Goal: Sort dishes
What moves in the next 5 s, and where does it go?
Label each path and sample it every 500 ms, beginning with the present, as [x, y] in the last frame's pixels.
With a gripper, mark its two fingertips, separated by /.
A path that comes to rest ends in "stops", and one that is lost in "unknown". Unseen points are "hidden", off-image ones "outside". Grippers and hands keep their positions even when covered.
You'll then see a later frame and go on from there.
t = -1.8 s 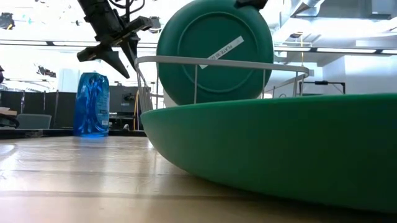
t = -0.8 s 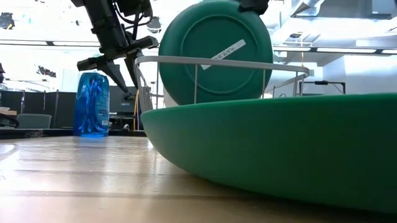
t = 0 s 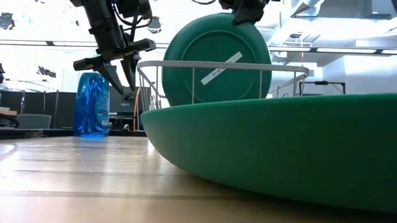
dark teal plate: [216, 66] [217, 74] [218, 77] [229, 77] [233, 76] [234, 78] [236, 78] [238, 75] [240, 68] stops
white wire dish rack: [223, 102] [223, 102] [225, 102] [236, 102] [239, 102] stops
left gripper: [122, 94]/[133, 90] [122, 94]/[133, 90] [122, 94]/[133, 90] [122, 94]/[133, 90] [123, 94]/[134, 90] [130, 91]/[142, 87] [132, 90]/[144, 86] [132, 90]/[143, 86] [132, 91]/[143, 87] [129, 94]/[140, 91] [127, 94]/[139, 91]
right gripper: [234, 24]/[240, 28] [233, 31]/[240, 34] [232, 34]/[239, 37] [235, 30]/[241, 34] [237, 28]/[243, 33] [239, 32]/[245, 38] [246, 24]/[247, 41] [252, 11]/[250, 39] [257, 1]/[255, 31] [261, 1]/[258, 31] [263, 1]/[260, 33]

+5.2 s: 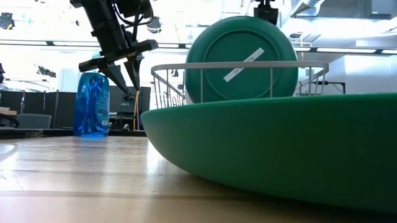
dark teal plate: [241, 70] [233, 86] [236, 87] [236, 87] [236, 87] [227, 88] [219, 89] stops
white wire dish rack: [239, 102] [239, 102] [239, 102] [239, 102] [239, 102] [231, 103] [224, 103] stops
left gripper: [127, 94]/[139, 91] [127, 94]/[139, 91] [127, 94]/[139, 91] [135, 93]/[146, 89] [145, 90]/[156, 85] [145, 90]/[155, 85] [142, 92]/[152, 87] [135, 94]/[145, 89] [143, 69]/[152, 61] [151, 43]/[159, 33] outside
right gripper: [264, 1]/[261, 33] [265, 0]/[261, 12] [265, 0]/[262, 11] [295, 30]/[286, 43] [311, 73]/[295, 72] [292, 87]/[279, 82] [273, 93]/[264, 87] [274, 82]/[267, 76] outside outside outside

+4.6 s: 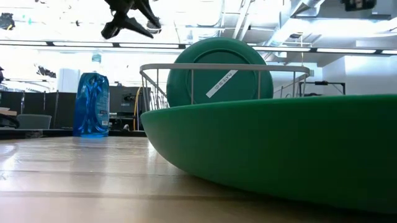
green plate: [304, 151] [304, 151] [304, 151] [304, 151] [304, 151] [304, 151] [304, 151] [304, 151] [300, 126] [294, 85] [288, 43]

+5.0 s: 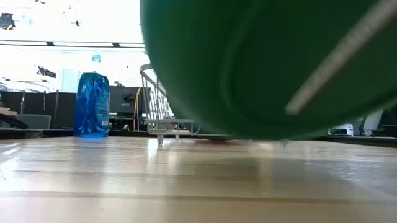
green plate: [288, 43] [287, 45] [285, 46] [284, 48] [283, 49] [279, 50] [262, 53] [255, 45] [290, 15] hidden hidden

